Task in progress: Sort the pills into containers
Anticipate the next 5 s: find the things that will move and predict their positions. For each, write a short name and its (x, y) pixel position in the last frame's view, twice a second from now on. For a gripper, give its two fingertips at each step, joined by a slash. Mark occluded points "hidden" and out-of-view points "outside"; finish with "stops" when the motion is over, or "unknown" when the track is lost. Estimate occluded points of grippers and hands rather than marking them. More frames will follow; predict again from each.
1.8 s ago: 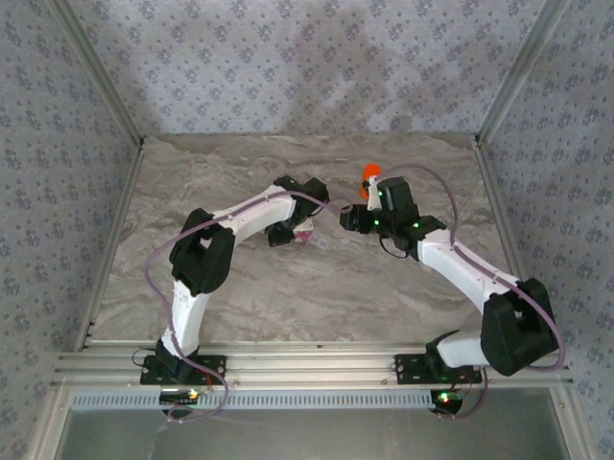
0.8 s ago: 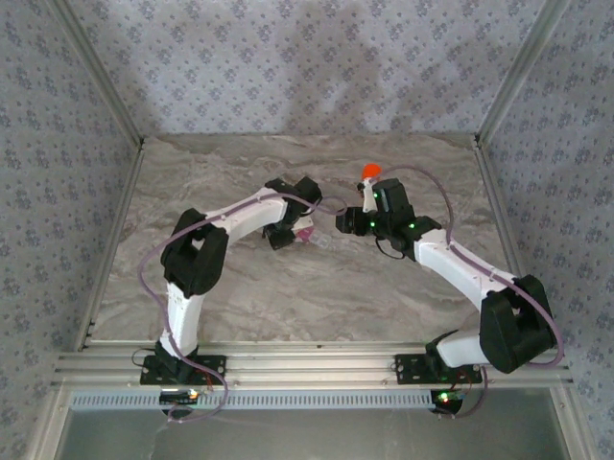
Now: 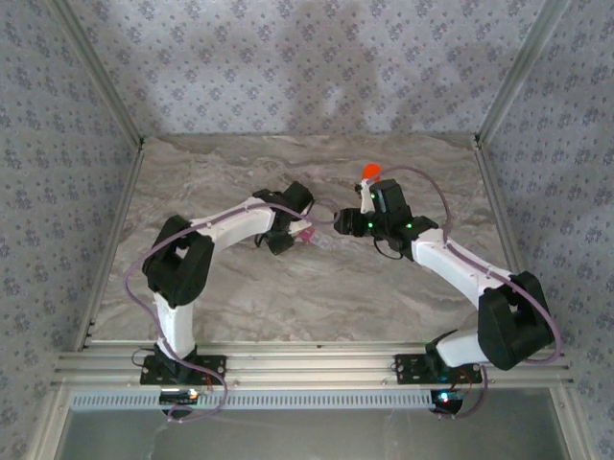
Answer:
white pill bottle with green cap: hidden hidden (296, 212) (280, 203) (267, 196) (275, 200) (283, 210) (294, 233) (302, 251) stops
robot's left gripper: (270, 232)/(278, 245) (272, 231)/(282, 244) (275, 228)/(286, 241) (253, 202)/(269, 213) (267, 197)/(282, 210) (276, 201)/(289, 215) (284, 203)/(296, 218) (277, 194)/(301, 223) (266, 194)/(292, 217) (242, 197)/(272, 213) (224, 211)/(256, 220)
robot's right gripper: (335, 220)/(350, 220) (335, 222)/(349, 222) (332, 220)/(346, 220) (316, 207)/(329, 205) (289, 198)/(301, 188) (276, 207)/(287, 195) (275, 209)/(283, 201) (297, 198)/(303, 194) (312, 200)/(322, 195) (309, 214)/(323, 206) (296, 244)/(310, 234)

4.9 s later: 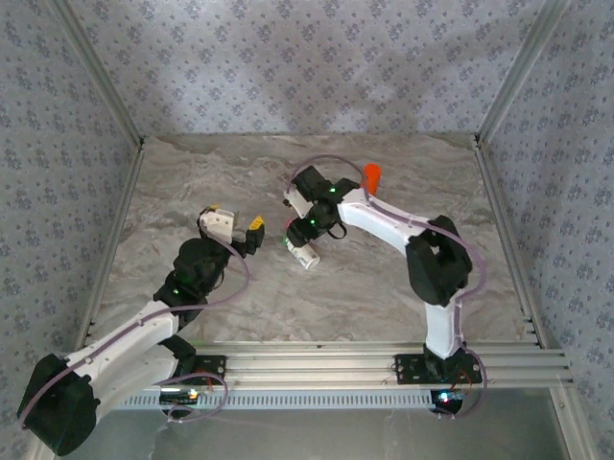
white pill bottle with green cap: (302, 251) (302, 253) (300, 256) (299, 230) (318, 200) (334, 199) hidden hidden (340, 221) stops
robot's left gripper: (225, 207)/(258, 217) (219, 215)/(252, 224) (215, 216)/(248, 224) (213, 218)/(246, 226) (218, 221)/(250, 229) (221, 221)/(253, 229) (221, 220)/(253, 228) (222, 220)/(253, 228) (225, 220)/(256, 226) (275, 197)/(294, 196) (315, 204)/(328, 203)
robot's right gripper: (296, 240)/(310, 230) (293, 254)/(307, 242) (291, 263)/(305, 250) (289, 252)/(301, 242) (319, 190)/(334, 186) (326, 198)/(341, 196) (327, 208)/(344, 207) (328, 214)/(348, 210) (329, 213)/(352, 207) (341, 200)/(357, 198) (342, 207)/(356, 206)

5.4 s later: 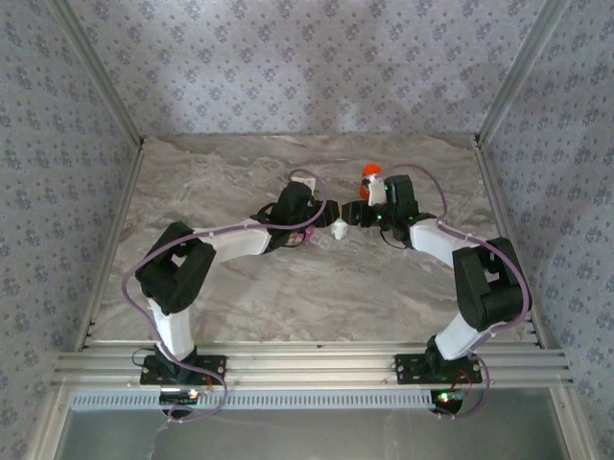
white pill bottle with green cap: (340, 221) (341, 221) (342, 220) (345, 220) (343, 220) (342, 220) hidden (333, 183) (334, 181) hidden hidden
robot's left gripper: (324, 210)/(337, 208) (330, 212)/(339, 210) (338, 210)/(341, 209) (347, 200)/(350, 199) (339, 203)/(345, 203) (301, 174)/(322, 173) (269, 203)/(291, 201) (259, 204)/(282, 202) (247, 208)/(266, 204) (264, 218)/(274, 215) (274, 221)/(281, 219)
robot's right gripper: (341, 211)/(353, 210) (343, 211)/(350, 211) (345, 209)/(350, 209) (355, 201)/(360, 202) (351, 206)/(360, 207) (339, 209)/(361, 204) (334, 222)/(351, 216) (326, 188)/(342, 183) (325, 187)/(345, 181) (317, 193)/(324, 191) (312, 208)/(316, 207)

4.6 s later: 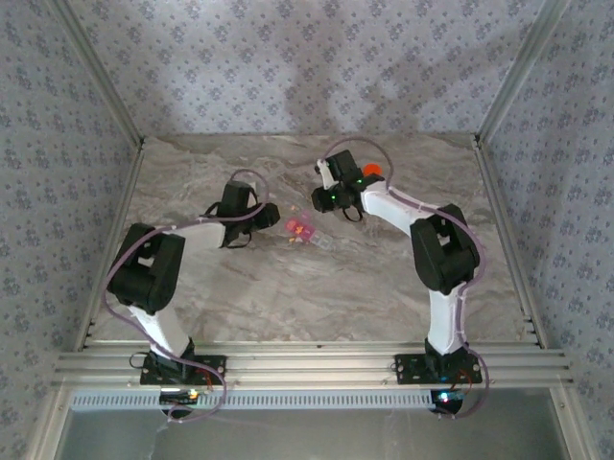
robot's left gripper: (267, 217)/(276, 214) (275, 222)/(282, 220) (278, 222)/(284, 220) (278, 223)/(284, 221) (278, 223)/(284, 221) (278, 223)/(284, 221) (278, 223)/(284, 221) (260, 203)/(272, 201) (192, 225)/(229, 228) (160, 244)/(196, 235) (145, 251)/(179, 236)
robot's right gripper: (316, 201)/(323, 199) (311, 209)/(315, 208) (303, 215)/(306, 214) (299, 219)/(300, 218) (299, 225)/(300, 225) (298, 225)/(298, 225) (297, 227)/(297, 226) (308, 219)/(318, 215) (365, 229)/(400, 219) (426, 229)/(461, 236) (406, 228)/(439, 228)

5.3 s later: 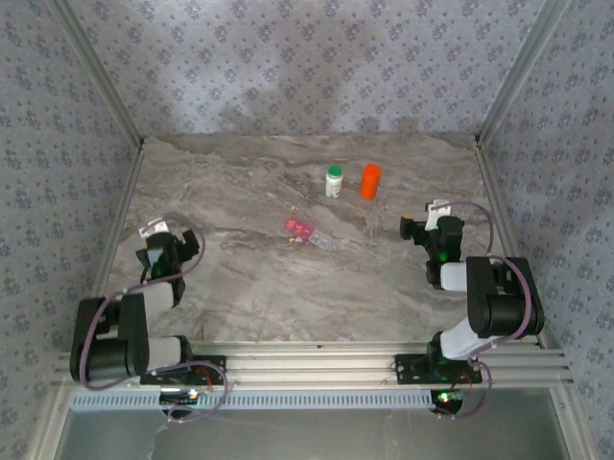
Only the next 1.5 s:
robot's left gripper: (152, 246)/(183, 233) (173, 221)/(205, 217) stops

